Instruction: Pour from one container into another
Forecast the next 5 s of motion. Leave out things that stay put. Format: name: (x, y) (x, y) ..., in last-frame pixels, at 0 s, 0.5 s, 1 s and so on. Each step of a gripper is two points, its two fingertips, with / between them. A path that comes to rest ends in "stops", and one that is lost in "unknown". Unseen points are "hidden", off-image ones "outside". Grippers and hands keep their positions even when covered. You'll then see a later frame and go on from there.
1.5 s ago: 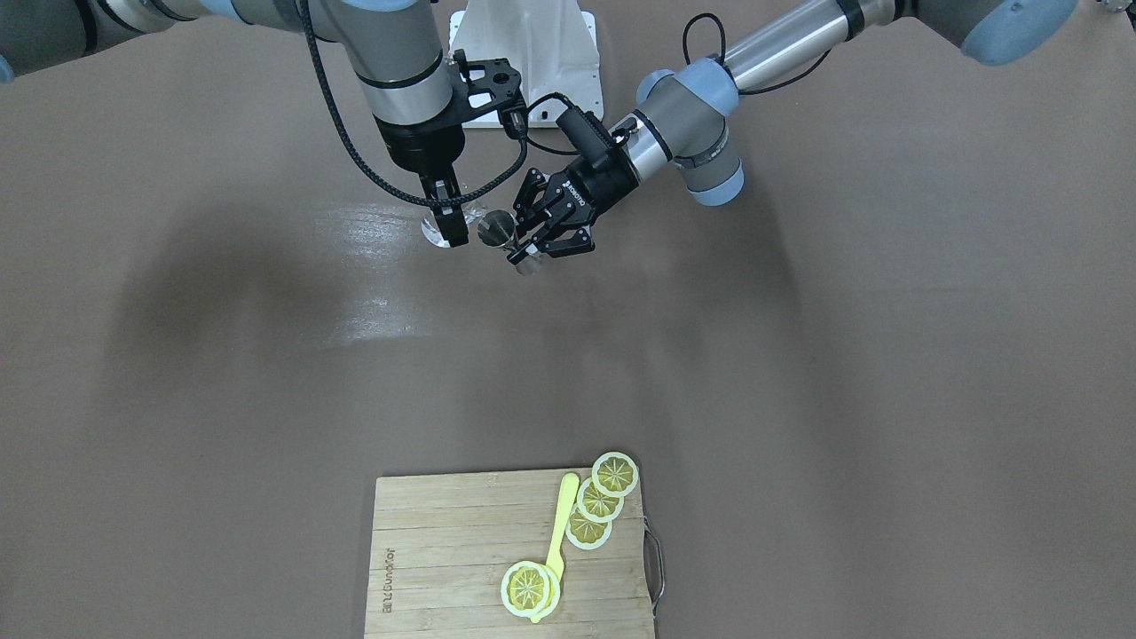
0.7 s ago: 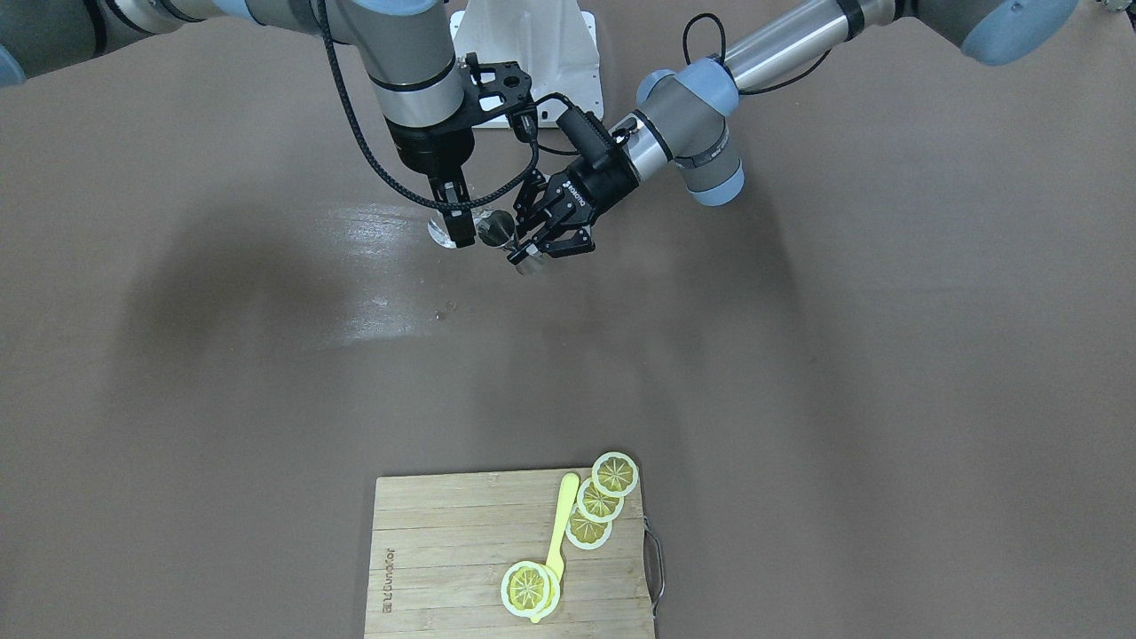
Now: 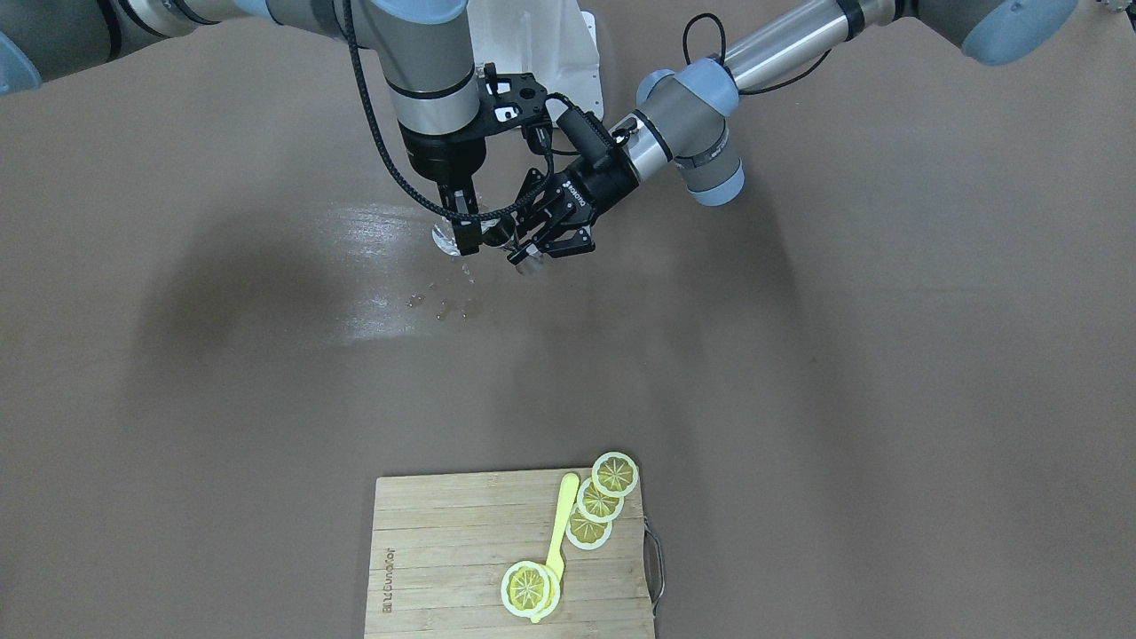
clear glass cup: (453, 234) (452, 236) (451, 238) (455, 226) (459, 212) (428, 214) (381, 222) (298, 242) (226, 261) (187, 276) (157, 292)
metal jigger: (509, 243) (509, 243) (509, 243) (509, 243) (509, 243) (513, 245) (525, 251) (568, 271) (605, 290) (625, 307) (655, 320)
robot's left gripper: (509, 261)/(501, 250) (509, 261)/(501, 250) (509, 261)/(501, 250) (509, 262)/(502, 251) (509, 262)/(501, 251) (510, 262)/(502, 251) (520, 269)/(512, 258) (561, 296)/(552, 284) (605, 312)/(594, 301) (630, 332)/(618, 322) (648, 344)/(634, 334)
robot's right gripper: (462, 224)/(470, 255) (459, 229)/(467, 259) (457, 229)/(465, 259) (459, 222)/(469, 252) (466, 201)/(475, 231) (441, 202)/(449, 234) (385, 224)/(389, 258) (308, 239)/(308, 275) (245, 262)/(239, 300) (215, 273)/(199, 311) (190, 295)/(165, 331)

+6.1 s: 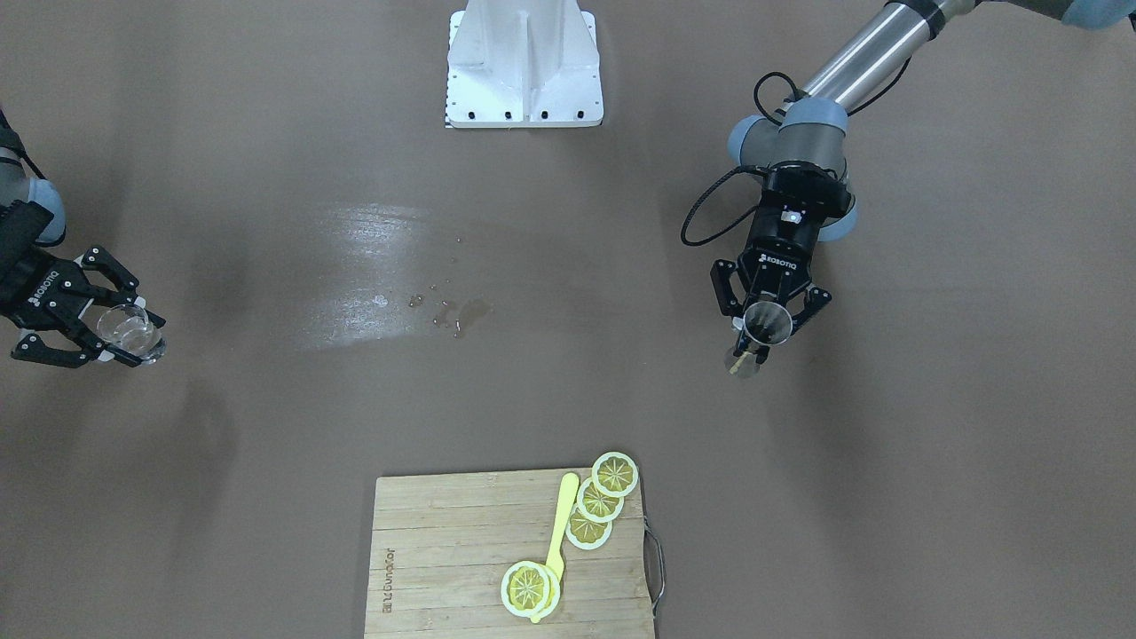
clear glass cup: (130, 332) (141, 317) (165, 312) (191, 308) (208, 306) (213, 308) (218, 310) (219, 313) stops
metal jigger: (758, 337) (787, 345) (802, 330) (816, 312) (826, 308) (833, 324) (839, 340) (824, 343) (797, 339) (770, 334) (760, 332)
robot's left gripper: (770, 364)/(751, 359) (785, 371)/(766, 367) (783, 355)/(762, 352) (812, 332)/(791, 333) (834, 332)/(816, 335) (852, 351)/(837, 355) (849, 362)/(834, 367) (828, 368)/(814, 374) (802, 363)/(788, 368) (775, 351)/(761, 355) (763, 345)/(749, 350)
robot's right gripper: (163, 318)/(145, 351) (166, 308)/(152, 340) (176, 320)/(161, 352) (214, 314)/(200, 344) (231, 297)/(219, 326) (235, 297)/(223, 325) (236, 300)/(225, 329) (238, 302)/(227, 330) (243, 306)/(230, 337) stops

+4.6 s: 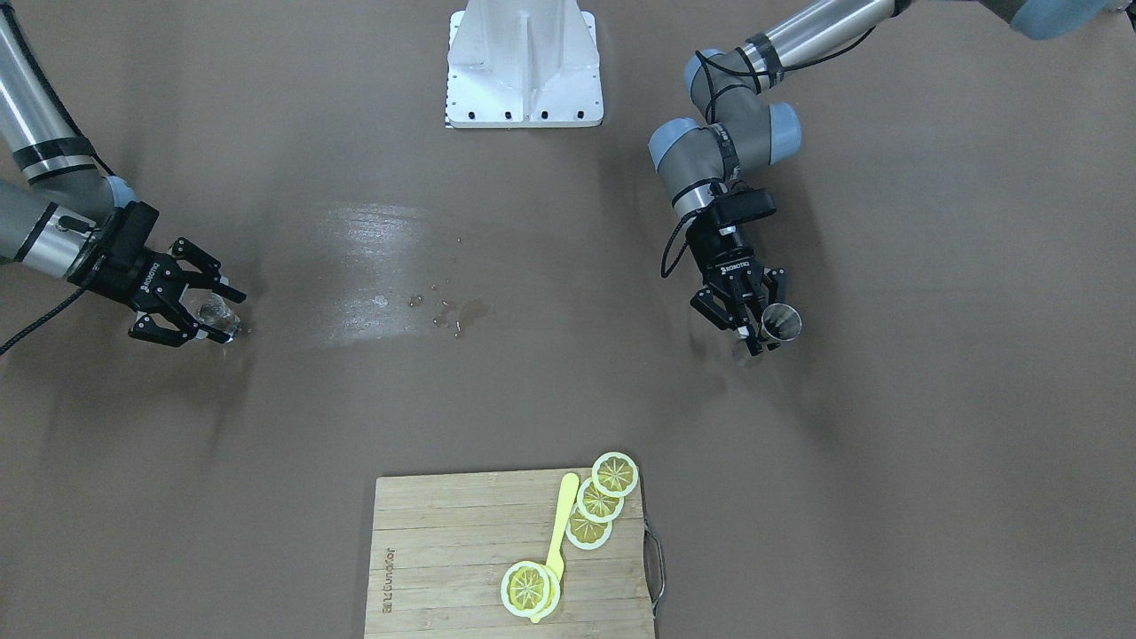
metal jigger: (767, 334) (760, 331) (752, 329) stops
robot's left gripper: (773, 350)/(759, 354) (762, 345)/(749, 349) (757, 342)/(744, 346) (754, 339)/(738, 344) (771, 322)/(713, 339) (771, 307)/(712, 321) (790, 263)/(728, 275) (789, 247)/(720, 258) (803, 280)/(720, 287) (883, 372)/(791, 363) (976, 422)/(886, 401)
robot's right gripper: (243, 304)/(228, 340) (243, 301)/(227, 341) (242, 295)/(221, 342) (204, 306)/(173, 358) (108, 335)/(46, 404) outside outside outside outside outside outside

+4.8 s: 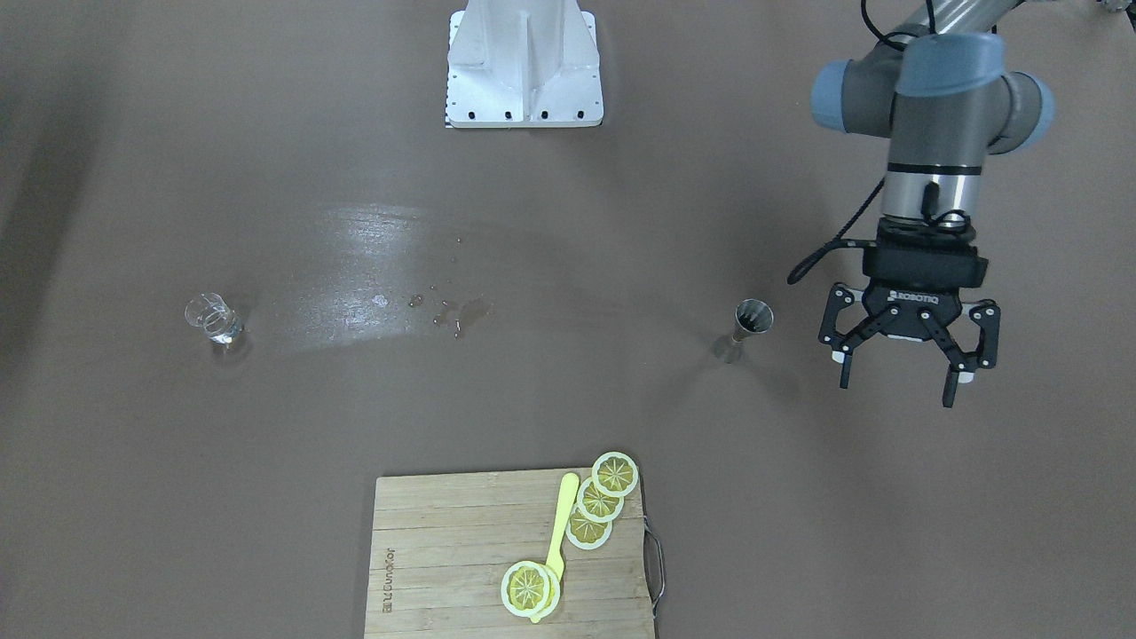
robot's left gripper: (947, 412)/(855, 393) (1037, 426)/(954, 408) (1069, 361)/(1002, 353) outside/(1127, 286) outside outside outside outside outside outside outside

